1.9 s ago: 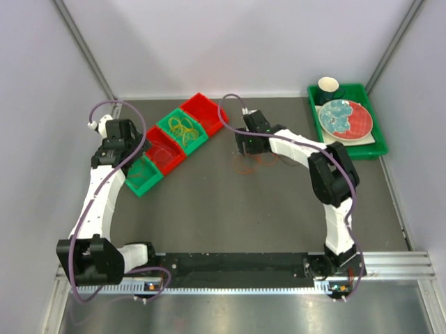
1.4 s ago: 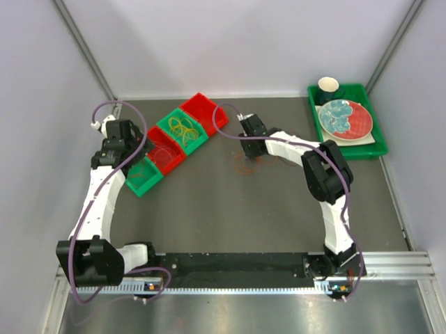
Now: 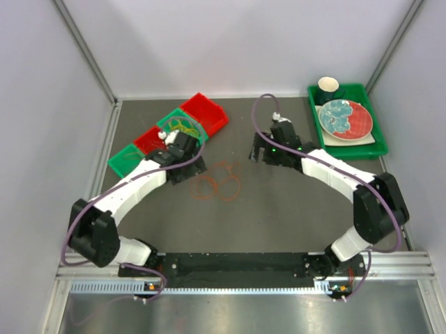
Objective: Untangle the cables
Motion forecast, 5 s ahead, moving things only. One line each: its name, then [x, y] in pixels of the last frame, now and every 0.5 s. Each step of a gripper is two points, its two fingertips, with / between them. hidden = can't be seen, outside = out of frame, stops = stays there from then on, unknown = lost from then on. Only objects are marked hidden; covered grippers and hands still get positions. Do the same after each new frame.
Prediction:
orange cable: [217, 183] [217, 183] [217, 183] [198, 172] [157, 158] [141, 163] [138, 165] [136, 166] [138, 166] [138, 166] [142, 168]
robot's left gripper: [184, 179]/[203, 170] [197, 189]/[212, 182] [209, 181]/[211, 180] [197, 164]/[197, 164] [133, 137]/[133, 137] [114, 153]/[114, 153] [127, 152]/[127, 152] [134, 166]/[134, 166] [130, 163]/[138, 158] [143, 147]/[148, 143] [142, 165]/[148, 162]
robot's right gripper: [250, 158]/[271, 161] [261, 161]/[282, 165] [259, 162]/[279, 166] [258, 163]/[279, 167] [256, 162]/[275, 166] stops

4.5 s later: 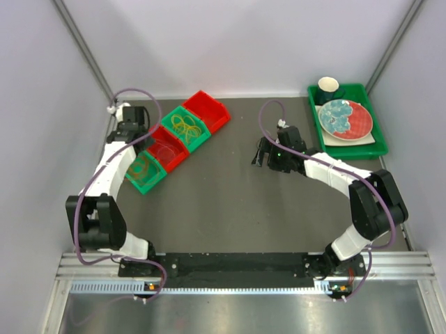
robot's left gripper: [143, 147]/[148, 143] [142, 165]/[148, 162] [111, 183]/[122, 174] [124, 189]/[131, 181] [123, 178]/[128, 171] [125, 173]/[126, 171] [129, 170]/[129, 170] [139, 167]/[139, 167] [137, 144]/[144, 137] [169, 144]/[182, 137] [172, 148]/[185, 141]
robot's right gripper: [253, 163]/[272, 167] [254, 162]/[273, 167] [254, 162]/[273, 167] [253, 163]/[272, 167] [252, 163]/[271, 167] [252, 163]/[271, 168] [252, 164]/[270, 168] [252, 164]/[270, 168] [262, 152]/[284, 156] [270, 134]/[291, 137] [267, 139]/[284, 141]

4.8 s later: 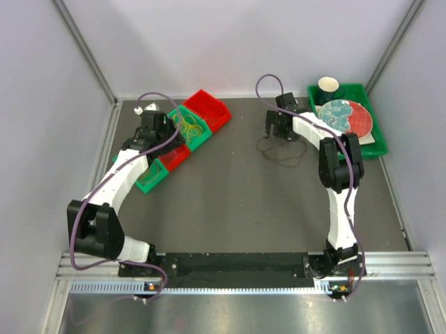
brown cable: [281, 151] [281, 151] [273, 153] [258, 174] [256, 178] [256, 178] [256, 178] [248, 174] [237, 148] [232, 163] [232, 165]
robot's left gripper: [172, 147]/[184, 140] [174, 148]/[186, 141] [173, 149]/[186, 142] [180, 150]/[193, 144] [220, 161]/[242, 160] [235, 162]/[254, 174] [241, 170]/[249, 176] [238, 162]/[238, 162] [228, 107]/[228, 107] [215, 156]/[220, 156] [222, 163]/[238, 169]
robot's right gripper: [267, 138]/[287, 140] [270, 140]/[281, 141] [264, 146]/[264, 146] [241, 166]/[261, 164] [281, 149]/[301, 155] [288, 151]/[308, 158] [286, 150]/[306, 157] stops

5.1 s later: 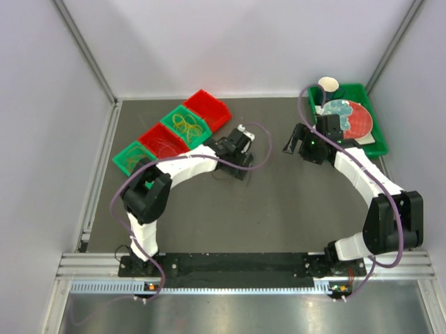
orange cable: [139, 166] [139, 166] [139, 166] [139, 166] [139, 166] hidden hidden [138, 166] [124, 175] [113, 182] [113, 182]
brown cable: [232, 165] [232, 166] [228, 161] [219, 136] [215, 99] [214, 87] [208, 107] [207, 113] [203, 130] [201, 143] [200, 143]
row of red and green bins: [172, 141] [172, 141] [172, 141] [172, 141] [172, 141] [172, 141] [172, 141] [171, 142] [163, 154] [157, 163] [157, 163]
yellow cable: [187, 127] [187, 127] [187, 127] [187, 127] [187, 127] [187, 127] [187, 127] [186, 128] [179, 143] [174, 154] [174, 154]
thin pink cable: [164, 148] [164, 148] [164, 148] [164, 148] [164, 148] [164, 148] [164, 148] [164, 148] [153, 159] [145, 167] [145, 167]
orange cable: [139, 164] [139, 164] [139, 164] [139, 164] hidden hidden hidden [138, 165] [123, 174] [112, 181] [112, 181]
robot's left gripper: [225, 168]/[241, 176] [225, 167]/[237, 176] [230, 169]/[230, 169] [226, 122]/[226, 122] [222, 77]/[222, 77] [217, 54]/[217, 54] [217, 85]/[217, 85] [213, 104]/[213, 104] [209, 124]/[209, 124] [203, 143]/[204, 143] [199, 124]/[213, 122]
robot's right gripper: [284, 150]/[303, 158] [284, 151]/[302, 158] [283, 151]/[302, 158] [284, 151]/[302, 158] [284, 151]/[302, 159] [283, 152]/[302, 160] [282, 155]/[300, 162] [282, 155]/[300, 162] [279, 157]/[297, 164] [275, 157]/[294, 163] [275, 156]/[293, 163]

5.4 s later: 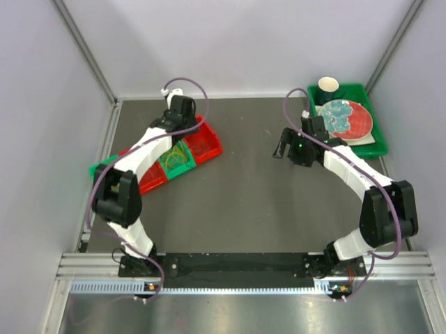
brown cable: [199, 143] [199, 142] [199, 141] [200, 133] [201, 127] [206, 138] stops
robot's left gripper: [182, 131]/[194, 127] [175, 142]/[183, 137] [184, 139]/[184, 139] [190, 129]/[190, 129] [198, 103]/[198, 103] [205, 132]/[205, 132] [198, 133]/[207, 132] [215, 100]/[228, 101] [222, 120]/[233, 124] [226, 118]/[236, 127] [224, 127]/[231, 138]

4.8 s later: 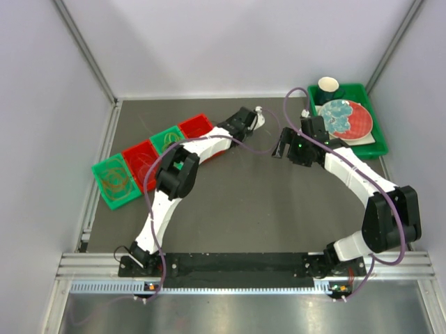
robot's left gripper: [225, 127]/[232, 138] [224, 122]/[230, 133] [223, 120]/[228, 131] [219, 126]/[225, 137] [220, 120]/[225, 130] [222, 125]/[222, 125] [213, 113]/[213, 113] [193, 133]/[193, 133] [198, 133]/[198, 133] [198, 128]/[198, 128] [194, 124]/[201, 126]
robot's right gripper: [273, 155]/[292, 161] [273, 155]/[292, 161] [273, 155]/[292, 161] [273, 156]/[292, 161] [273, 156]/[292, 162] [273, 156]/[291, 162] [271, 157]/[290, 162] [265, 159]/[284, 164] stops

